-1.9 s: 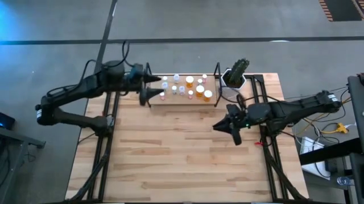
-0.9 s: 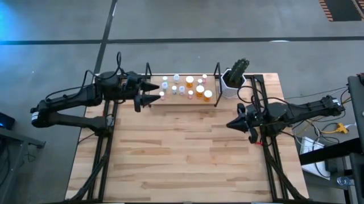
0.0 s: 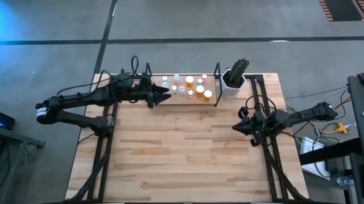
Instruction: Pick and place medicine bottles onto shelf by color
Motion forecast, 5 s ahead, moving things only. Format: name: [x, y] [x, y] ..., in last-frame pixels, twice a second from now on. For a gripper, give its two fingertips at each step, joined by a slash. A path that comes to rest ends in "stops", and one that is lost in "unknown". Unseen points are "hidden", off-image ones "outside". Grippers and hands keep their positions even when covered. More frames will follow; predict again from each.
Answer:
robot's left gripper: [169, 89]/[171, 94] [162, 85]/[164, 90] [147, 81]/[149, 90] [152, 88]/[154, 97] [147, 93]/[149, 101] [140, 101]/[142, 111] [145, 112]/[145, 123] [145, 116]/[144, 127] [145, 118]/[144, 126] stops
robot's right gripper: [230, 129]/[230, 129] [231, 125]/[231, 124] [229, 118]/[229, 118] stops

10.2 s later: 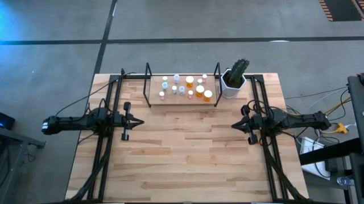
robot's right gripper: [231, 127]/[231, 127] [237, 123]/[237, 123] [235, 124]/[235, 124] [231, 128]/[231, 128] [230, 123]/[230, 123] stops

